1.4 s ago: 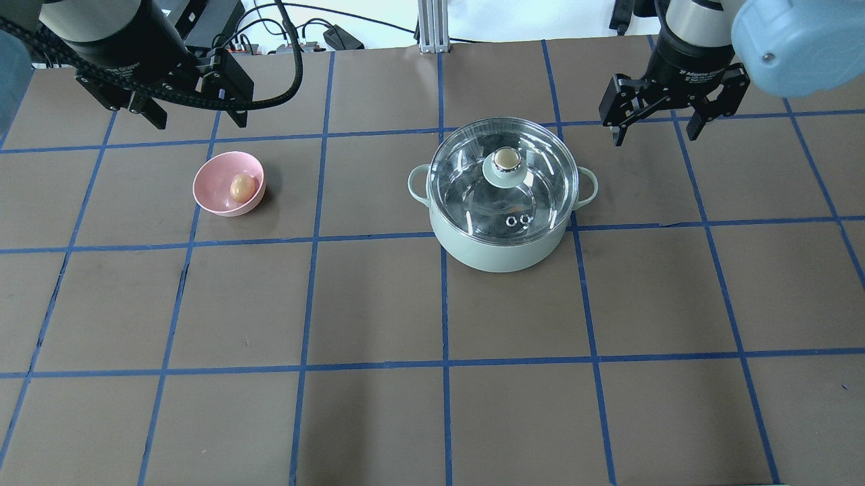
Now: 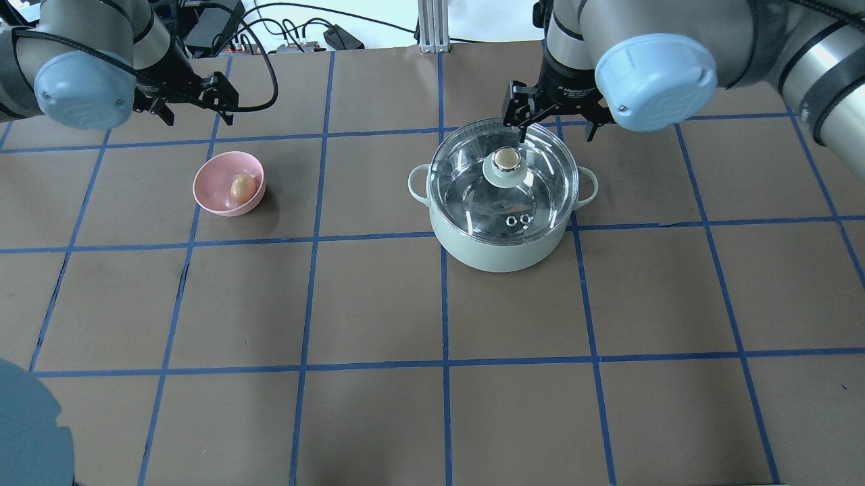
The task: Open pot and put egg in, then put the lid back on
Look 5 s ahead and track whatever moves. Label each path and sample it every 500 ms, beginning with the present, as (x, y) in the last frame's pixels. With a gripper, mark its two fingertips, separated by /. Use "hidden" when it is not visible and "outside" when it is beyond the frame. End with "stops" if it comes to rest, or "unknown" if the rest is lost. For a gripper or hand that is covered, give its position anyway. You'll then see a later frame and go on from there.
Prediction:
brown egg: (242, 188) (242, 188) (242, 188) (242, 188) (242, 189) (241, 190) (235, 191) (231, 188) (252, 173) (282, 156) (374, 144)
glass pot lid with knob: (503, 180) (503, 180) (503, 180) (503, 180) (503, 180) (504, 180) (505, 180) (513, 173) (559, 158) (618, 141) (673, 131)
robot's left gripper: (174, 122)/(228, 121) (173, 141)/(224, 141) (187, 162)/(234, 164) (198, 175)/(243, 178) (210, 186)/(253, 188) (214, 189)/(256, 192) (221, 192)/(255, 194) (226, 190)/(247, 192) (202, 176)/(226, 176) (228, 168)/(256, 169) (359, 151)/(389, 150)
robot's right gripper: (526, 142)/(587, 141) (490, 155)/(547, 158) (482, 159)/(538, 162) (481, 162)/(536, 165) (487, 169)/(530, 172) (493, 172)/(523, 174) (494, 172)/(523, 174) (499, 165)/(528, 166) (524, 149)/(554, 150) (590, 131)/(620, 128) (661, 126)/(690, 119)

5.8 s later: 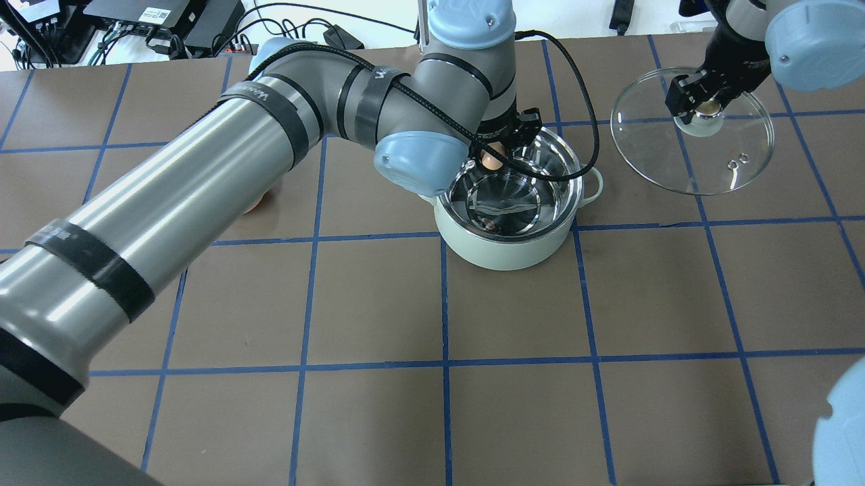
brown egg: (492, 157) (506, 182) (513, 192) (515, 197) (515, 201) (517, 202) (528, 198) (538, 194) (541, 195) stops
glass pot lid with knob: (692, 131) (695, 130) (694, 131) (694, 130) (693, 131) (685, 131) (650, 132) (615, 134) (568, 154) (521, 174) (506, 179)
robot's left gripper: (480, 162)/(508, 156) (493, 187)/(519, 182) (502, 197)/(527, 193) (503, 198)/(528, 194) (499, 204)/(527, 199) (494, 193)/(546, 184) (454, 153)/(516, 138) (322, 93)/(386, 76) (211, 107)/(277, 98) (195, 119)/(261, 113) (206, 117)/(272, 114)
robot's right gripper: (682, 127)/(711, 119) (684, 127)/(713, 118) (683, 127)/(712, 118) (683, 126)/(712, 118) (683, 127)/(711, 118) (682, 127)/(711, 119) (680, 125)/(709, 118) (608, 126)/(639, 122) (518, 150)/(549, 150) (480, 174)/(510, 175) (487, 170)/(517, 169)

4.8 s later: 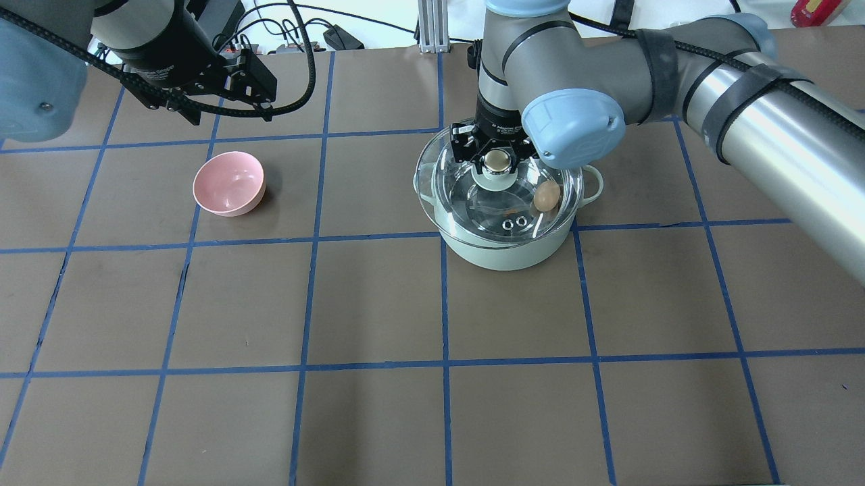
glass pot lid with knob: (497, 184) (514, 174) stops
robot's right gripper: (479, 174)/(509, 174) (500, 166)/(530, 164) (504, 169)/(533, 168) (502, 172)/(531, 171) stops

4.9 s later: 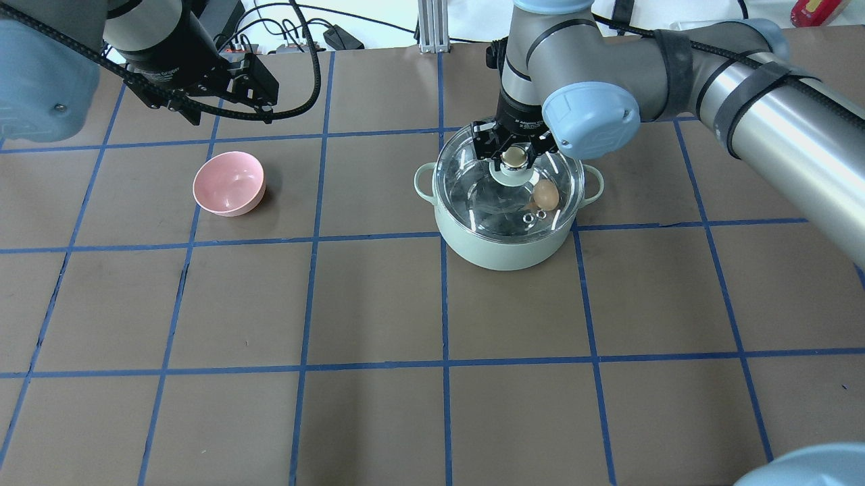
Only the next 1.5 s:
robot's right gripper: (497, 171)/(525, 170) (490, 170)/(534, 168) (492, 165)/(548, 162) (554, 136)/(618, 133)

